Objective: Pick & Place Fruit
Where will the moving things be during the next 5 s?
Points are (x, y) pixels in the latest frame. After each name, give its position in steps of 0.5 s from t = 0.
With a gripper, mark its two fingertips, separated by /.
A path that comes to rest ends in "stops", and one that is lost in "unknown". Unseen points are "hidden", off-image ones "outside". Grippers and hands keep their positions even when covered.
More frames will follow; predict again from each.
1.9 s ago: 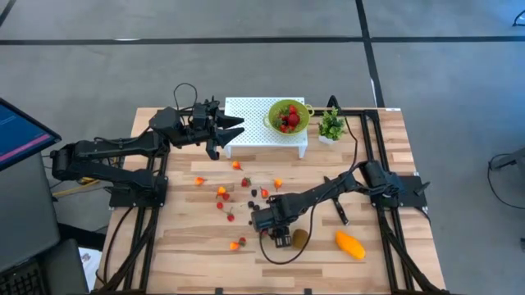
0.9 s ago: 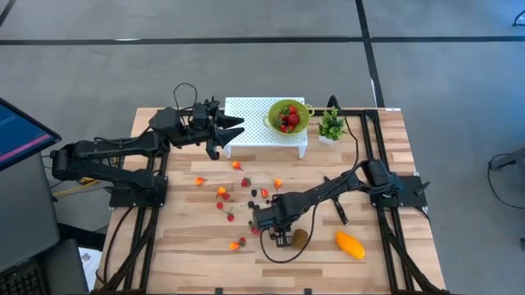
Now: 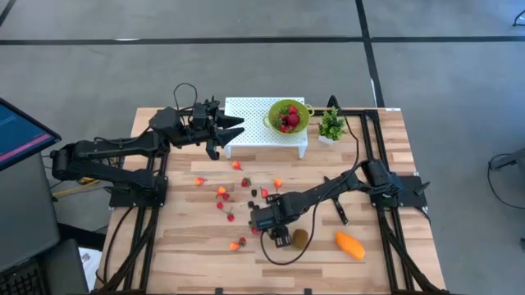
robot's right gripper: (275, 230)/(273, 220) (274, 228)/(273, 222) (275, 227)/(274, 222) (273, 220)/(273, 217) (279, 209)/(280, 207) (278, 218)/(281, 209) (279, 217)/(281, 210) (279, 216)/(280, 210) (276, 214)/(277, 210) (271, 174)/(272, 170) (279, 131)/(281, 127)

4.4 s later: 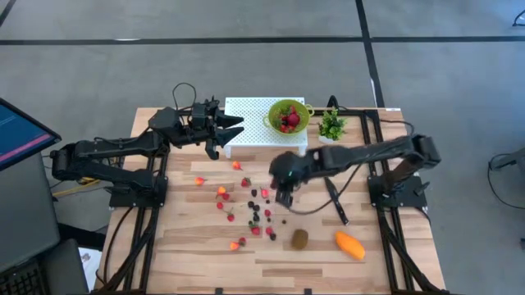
robot's right gripper: (271, 186)/(272, 181) (277, 136)/(279, 133) (292, 117)/(294, 114) (284, 118)/(287, 113) (273, 115)/(274, 108) (276, 109)/(276, 101) (276, 172)/(275, 164) (290, 193)/(290, 186) (275, 191)/(275, 184) (279, 187)/(280, 176) (276, 189)/(276, 176)

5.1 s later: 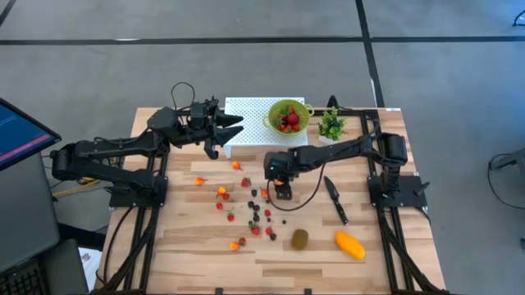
yellow-orange cherry: (278, 183) (281, 179) (279, 178) (278, 178) (274, 177) (273, 158) (282, 124) (287, 115) (287, 116) (285, 117) hidden
robot's right gripper: (275, 188)/(276, 176) (277, 186)/(278, 174) (274, 185)/(275, 174) (276, 183)/(277, 177) (275, 184)/(276, 179) (267, 168)/(267, 163) (281, 120)/(284, 115) (285, 119)/(288, 115) (285, 119)/(288, 115) (282, 119)/(289, 109) (273, 134)/(276, 120)

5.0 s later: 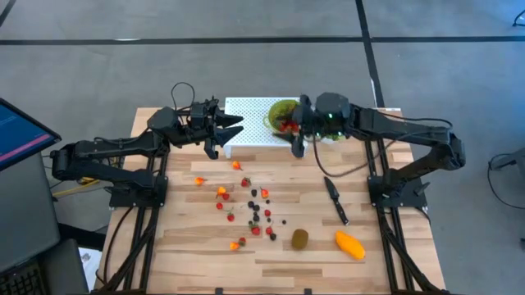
dark blueberry: (284, 222) hidden hidden hidden hidden hidden hidden hidden hidden (274, 187) (284, 134)
robot's right gripper: (273, 134)/(276, 120) (281, 199)/(279, 183) (284, 221)/(283, 207) (288, 227)/(286, 214) (286, 229)/(283, 217) (284, 225)/(283, 221) (285, 227)/(284, 223) (285, 227)/(284, 223) (284, 226)/(283, 223) (274, 190)/(273, 187) (283, 132)/(284, 130)

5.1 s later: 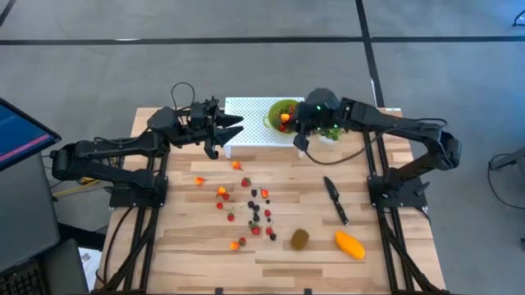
dark blueberry: (286, 125) (296, 117) hidden hidden hidden hidden hidden hidden hidden hidden hidden
robot's right gripper: (286, 127)/(287, 125) (297, 114)/(298, 112) (301, 116)/(303, 113) (297, 116)/(301, 110) (280, 119)/(284, 111) (271, 159)/(270, 150) (262, 188)/(262, 180) (262, 193)/(264, 184) (262, 198)/(265, 185) stops

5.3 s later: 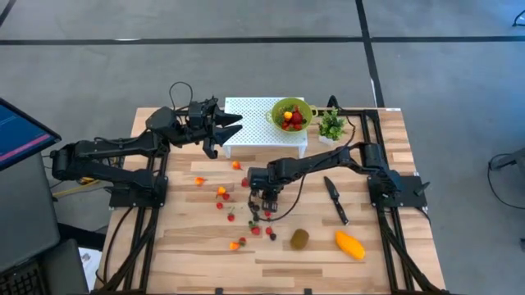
red-orange cherry: hidden hidden (275, 141) (287, 119) (299, 105) (303, 109) hidden hidden (304, 111) stops
robot's right gripper: (266, 195)/(267, 190) (262, 182)/(263, 176) (271, 144)/(272, 139) (283, 122)/(285, 118) (297, 110)/(300, 106) (301, 110)/(304, 106) (300, 111)/(305, 104) (291, 125)/(295, 117) (280, 169)/(280, 162) (268, 201)/(268, 194) (271, 208)/(271, 200)

